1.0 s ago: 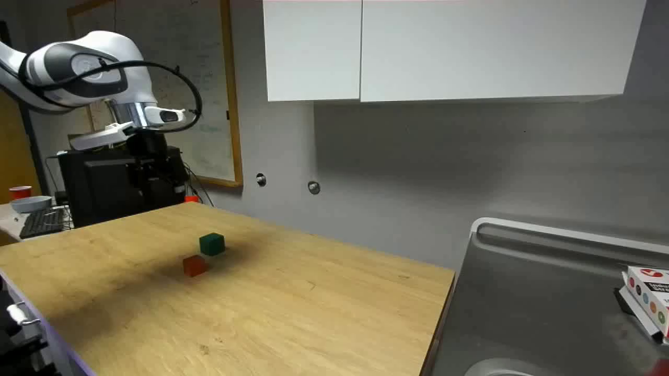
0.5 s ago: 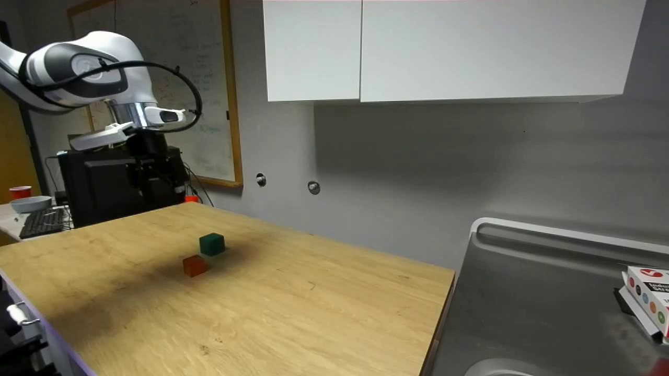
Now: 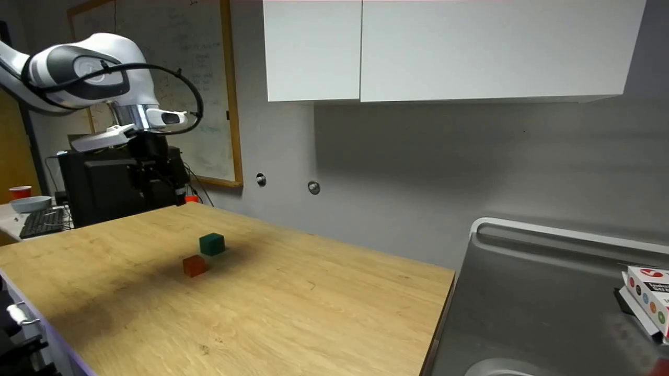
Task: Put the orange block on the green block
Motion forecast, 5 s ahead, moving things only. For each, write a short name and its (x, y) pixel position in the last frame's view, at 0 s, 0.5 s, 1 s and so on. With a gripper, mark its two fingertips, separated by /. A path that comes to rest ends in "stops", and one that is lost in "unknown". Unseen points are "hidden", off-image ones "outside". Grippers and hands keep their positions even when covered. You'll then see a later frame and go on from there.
orange block: (194, 265) (194, 265) (194, 265) (194, 265) (195, 266) (190, 265) (198, 230) (210, 213) (215, 219) (217, 226) (217, 228)
gripper: (182, 206)/(154, 208) (200, 222)/(175, 219) (216, 250)/(194, 241) (216, 275)/(197, 262) (208, 280)/(197, 272) (202, 275)/(193, 269) (212, 236)/(202, 234) (226, 210)/(216, 209) (228, 222)/(218, 222) (229, 231)/(219, 230) (229, 232)/(219, 230)

